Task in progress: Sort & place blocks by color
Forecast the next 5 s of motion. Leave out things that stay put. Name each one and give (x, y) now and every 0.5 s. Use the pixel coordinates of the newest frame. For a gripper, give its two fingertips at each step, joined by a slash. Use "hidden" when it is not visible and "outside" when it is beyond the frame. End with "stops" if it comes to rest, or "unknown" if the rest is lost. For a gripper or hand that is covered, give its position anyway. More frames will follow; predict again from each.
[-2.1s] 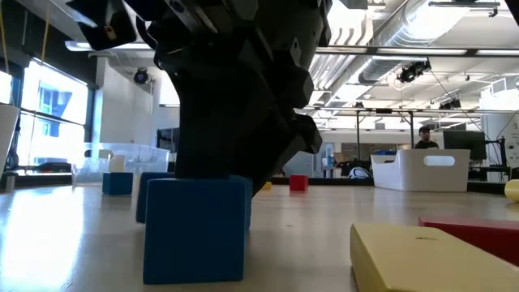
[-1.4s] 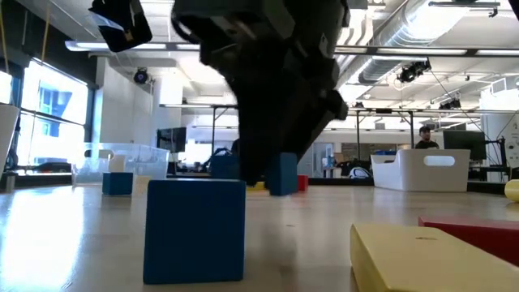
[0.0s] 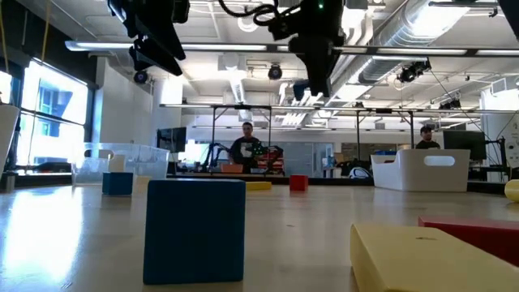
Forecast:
long blue block: (310, 88) (325, 94) (383, 106) (412, 143) (414, 151) hidden hidden hidden hidden hidden hidden
blue cube: (118, 183) (118, 183) (118, 183) (118, 183) (118, 183) (118, 183) (118, 183) (118, 183) (118, 183) (123, 183) (151, 182)
robot's left gripper: (180, 74)/(182, 61) (181, 77)/(185, 65) (183, 79)/(186, 67) (184, 80)/(188, 69) (181, 83)/(186, 74) (155, 95)/(164, 87) (136, 109)/(147, 103) (121, 149)/(131, 148) (113, 172)/(123, 174) (113, 189)/(118, 192) (147, 191)/(152, 189)
robot's right gripper: (316, 96)/(319, 93) (333, 98)/(336, 94) (384, 112)/(389, 109) (411, 146)/(418, 144) (412, 156)/(421, 154) (386, 136)/(404, 136) (368, 109)/(384, 111) (368, 109)/(384, 111) (367, 109)/(384, 111) (367, 109)/(384, 111) (355, 104)/(370, 111)

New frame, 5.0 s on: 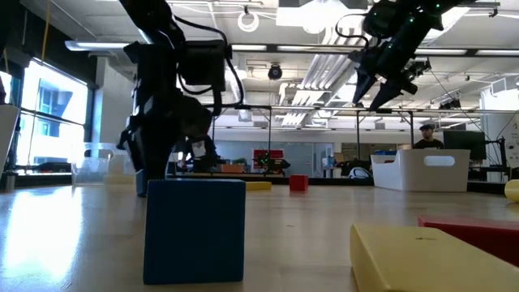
blue cube: (151, 182) (203, 141) (255, 99) (284, 64) (292, 47) (298, 31) (299, 25) (298, 35) (303, 46) (315, 66) (363, 106)
robot's left gripper: (147, 191)/(152, 189) (193, 181)/(199, 175) (259, 123)/(263, 108) (297, 55)/(297, 40) (302, 46)/(302, 32) (305, 33)/(304, 20) (305, 31)/(303, 17) (306, 40)/(304, 20) (304, 57)/(304, 29) (302, 69)/(303, 41) (290, 108)/(296, 85)
robot's right gripper: (355, 104)/(370, 111) (333, 88)/(346, 98) (327, 79)/(336, 91) (318, 53)/(318, 67) (306, 25)/(304, 40) (301, 18)/(300, 33) (290, 28)/(290, 36) (288, 33)/(288, 40) (296, 52)/(297, 57) (307, 71)/(311, 74) (357, 112)/(364, 113)

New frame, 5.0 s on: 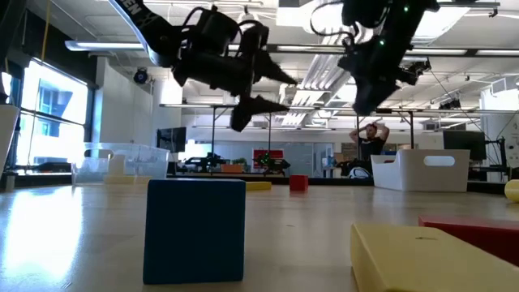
blue cube: (363, 106) (397, 121) (403, 138) (407, 148) hidden hidden hidden hidden hidden hidden hidden
flat yellow block: (255, 186) (255, 186) (255, 186) (255, 186) (255, 186) (256, 186) (240, 171) (214, 146) (181, 129) (136, 144) (118, 157)
robot's left gripper: (290, 108)/(296, 85) (261, 145)/(273, 135) (241, 160)/(253, 154) (237, 179)/(250, 175) (238, 180)/(250, 178) (240, 192)/(252, 192) (242, 192)/(245, 193) (234, 160)/(238, 159) (171, 124)/(175, 125) (130, 144)/(134, 145) (125, 152)/(132, 154)
robot's right gripper: (357, 112)/(364, 113) (393, 127)/(401, 127) (405, 142)/(413, 141) (399, 152)/(410, 151) (393, 152)/(406, 150) (390, 151)/(403, 150) (390, 151)/(403, 150) (389, 151)/(402, 150) (388, 151)/(401, 150) (386, 151)/(399, 151) (378, 147)/(390, 148)

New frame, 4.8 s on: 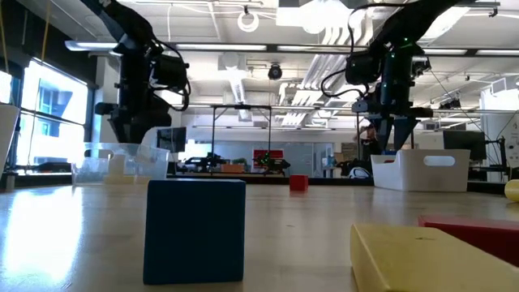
flat yellow block: (125, 157) (107, 157) stops
robot's left gripper: (126, 151)/(131, 153) (124, 151)/(134, 155) (137, 137)/(148, 139) (170, 120)/(180, 118) (183, 114)/(192, 110) stops
robot's right gripper: (384, 150)/(397, 151) (370, 140)/(382, 141) (352, 116)/(363, 123) (345, 107)/(354, 116) (324, 94)/(332, 105) (325, 43)/(328, 67) outside/(354, 24) outside (458, 30)/(433, 75) outside/(494, 155) outside

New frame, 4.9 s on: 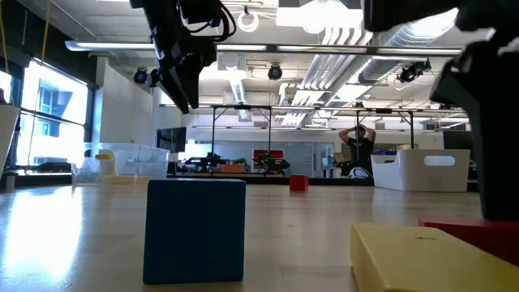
flat red block: (490, 240) (488, 239) (448, 223) (397, 193) (325, 125) (270, 69) (250, 70) (235, 57) (227, 47) (228, 49) (202, 58)
robot's left gripper: (186, 112)/(194, 108) (186, 112)/(194, 108) (187, 112)/(194, 108) (187, 112)/(194, 107) (189, 107)/(197, 96) (188, 86)/(197, 66) (206, 60)/(214, 33) (208, 61)/(216, 33) (219, 53)/(225, 31) (223, 50)/(224, 46) (206, 61)/(207, 56)
robot's right gripper: outside/(513, 228) outside (514, 264)/(501, 258) (389, 218)/(392, 216) (326, 116)/(331, 116) (269, 73)/(273, 73) (254, 78)/(256, 77) (231, 53)/(234, 53) (229, 52)/(232, 52) (234, 54)/(237, 54) (233, 55)/(244, 57)

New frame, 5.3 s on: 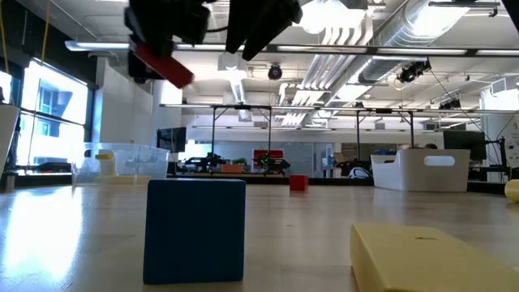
flat red block: (163, 65) (62, 34) hidden hidden hidden hidden hidden hidden hidden hidden hidden
robot's left gripper: (155, 66)/(155, 61) (0, 25)/outside outside outside (14, 67)/outside (80, 46)/(64, 23) (162, 31)/(157, 11) (173, 46)/(172, 30) (183, 56)/(186, 43) stops
robot's right gripper: (232, 53)/(247, 59) (233, 53)/(249, 60) (243, 47)/(260, 59) (270, 48)/(289, 59) (316, 56)/(331, 57) (304, 59)/(318, 56) (301, 69)/(311, 65) (321, 74)/(329, 69) (423, 103)/(437, 96) (495, 147)/(517, 140) outside

